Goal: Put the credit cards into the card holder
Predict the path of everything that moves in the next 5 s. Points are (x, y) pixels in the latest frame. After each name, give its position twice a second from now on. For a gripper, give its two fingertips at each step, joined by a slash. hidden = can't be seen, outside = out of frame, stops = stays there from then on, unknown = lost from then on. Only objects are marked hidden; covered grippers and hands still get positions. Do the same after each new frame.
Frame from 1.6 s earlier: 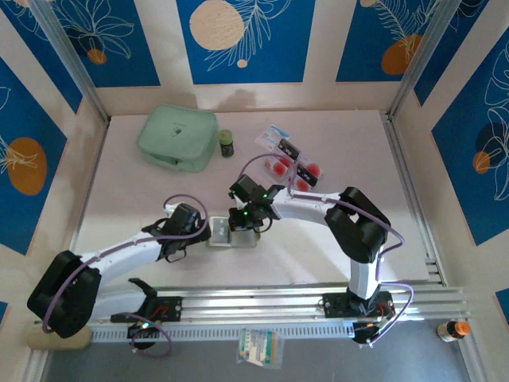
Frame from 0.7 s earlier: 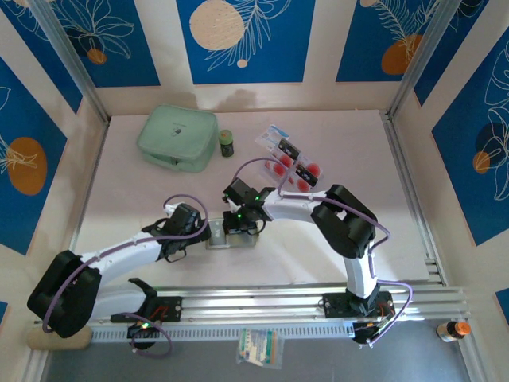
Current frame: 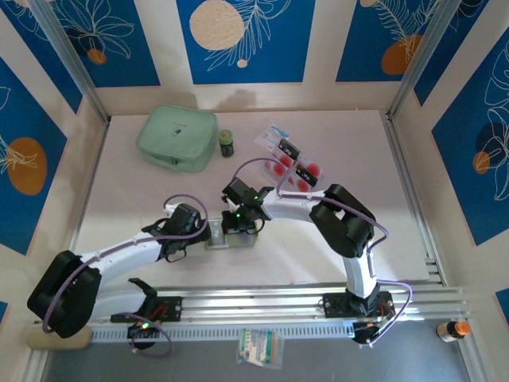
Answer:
robot's left gripper: (176, 236)/(202, 228) (181, 228)/(207, 221) (190, 216)/(216, 210) (199, 224)/(226, 220) (201, 226)/(228, 224) (202, 226)/(229, 225) stops
robot's right gripper: (227, 231)/(227, 231) (228, 228)/(228, 228) (242, 218)/(242, 218) (246, 220)/(247, 220) (241, 223)/(241, 223) (238, 224)/(238, 224) (239, 223)/(240, 223) (237, 224)/(245, 225) stops

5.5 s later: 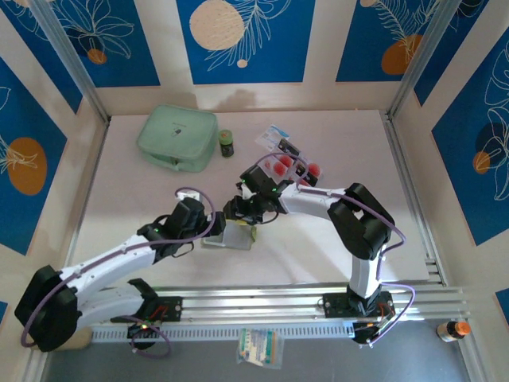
green card holder with clear sleeves: (228, 233) (228, 233) (228, 233) (228, 233) (228, 233) (233, 232) (238, 231) stops
robot's left gripper: (193, 220)/(220, 218) (185, 218)/(213, 214) (189, 220)/(216, 217) (191, 230)/(218, 228) (192, 230)/(218, 228) (193, 229)/(220, 228) (194, 229)/(221, 227) stops
robot's right gripper: (226, 218)/(236, 221) (212, 214)/(223, 216) (213, 215)/(223, 217) (221, 211)/(231, 214) (249, 230)/(261, 229) (262, 227)/(262, 227) (271, 224)/(277, 224) (284, 190)/(295, 190) (297, 176)/(306, 174) (299, 179)/(306, 177) (300, 179)/(300, 179)

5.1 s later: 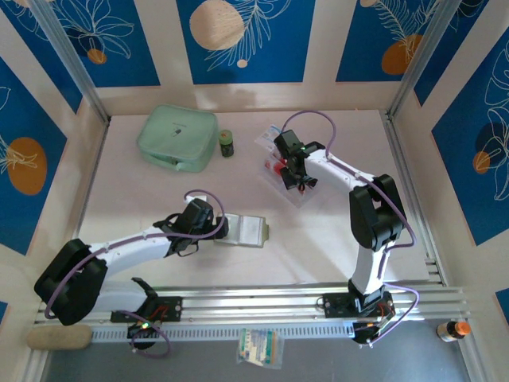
white card with red circle: (300, 184) hidden (269, 205) (263, 209) (253, 215) (248, 217) (245, 220) (243, 221) stops
robot's left gripper: (195, 226)/(222, 224) (197, 220)/(224, 219) (202, 215)/(229, 217) (197, 222)/(224, 224) (190, 231)/(217, 231) (192, 226)/(219, 225) (195, 227)/(222, 226) (191, 231)/(218, 231) stops
robot's right gripper: (300, 179)/(300, 179) (294, 171)/(294, 171) (278, 183)/(278, 183) (262, 209)/(262, 209) (255, 212)/(255, 212) (253, 213)/(253, 213) (249, 215)/(249, 215) (249, 218)/(249, 218) stops

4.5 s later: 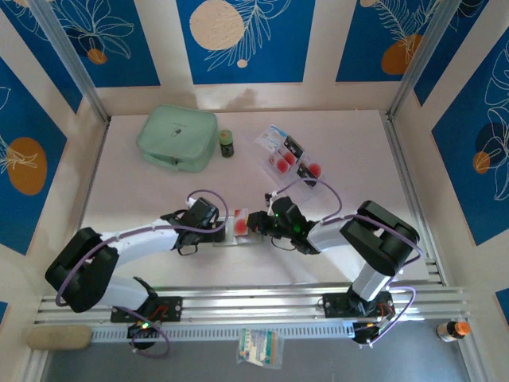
white card with red circle: (241, 222) (240, 223) (239, 224) (239, 224) (239, 224) (238, 225) (236, 228) stops
robot's right gripper: (248, 219)/(248, 219) (247, 220)/(247, 220) (245, 220)/(245, 220) (246, 221)/(246, 221) (245, 221)/(245, 221) (245, 222)/(245, 222) (243, 225)/(243, 225) (245, 228)/(245, 228) (246, 228)/(246, 228) (245, 228)/(245, 228) (240, 227)/(241, 228)

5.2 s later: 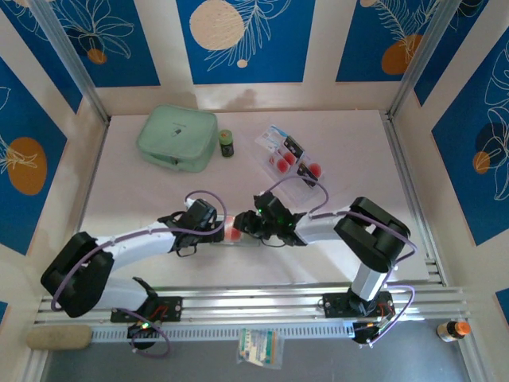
white card with red circle: (233, 229) (231, 229) (228, 229) (225, 229) stops
robot's left gripper: (190, 231)/(217, 230) (182, 229)/(210, 226) (181, 234)/(209, 231) (181, 232)/(209, 229) (179, 231)/(206, 227) (179, 230)/(206, 228) (179, 230)/(206, 228) (178, 225)/(206, 221) (174, 221)/(203, 217) (175, 225)/(203, 223) (176, 226)/(204, 223)
robot's right gripper: (236, 223)/(244, 226) (240, 218)/(241, 218) (236, 228)/(236, 228) (231, 228)/(231, 228) (234, 225)/(234, 225) (233, 228)/(233, 228) (230, 228)/(230, 228) (234, 216)/(234, 216) (234, 224)/(234, 224) (234, 228)/(234, 228) (231, 227)/(231, 227)

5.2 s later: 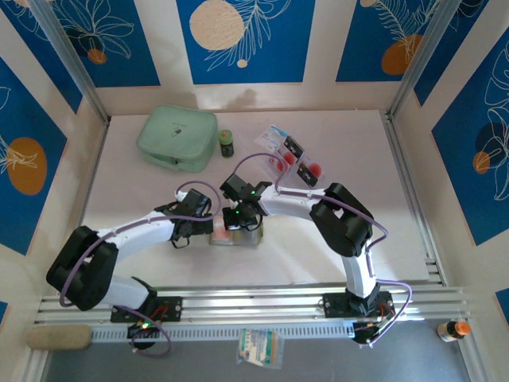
robot's left gripper: (176, 225)/(204, 223) (182, 214)/(210, 211) (200, 217)/(227, 216) (207, 222)/(234, 223) (207, 225)/(234, 227) (209, 223)/(236, 224) (210, 227)/(237, 228) (208, 227)/(235, 228) (207, 225)/(233, 227) (205, 223)/(232, 224) (191, 217)/(219, 217)
robot's right gripper: (231, 227)/(231, 227) (247, 218)/(247, 218) (253, 220)/(254, 220) (253, 222)/(253, 222) (249, 222)/(249, 222) (247, 222)/(247, 222) (246, 223)/(246, 223) (244, 219)/(252, 220) (242, 219)/(250, 220) (235, 217)/(243, 219) (215, 212)/(227, 215)

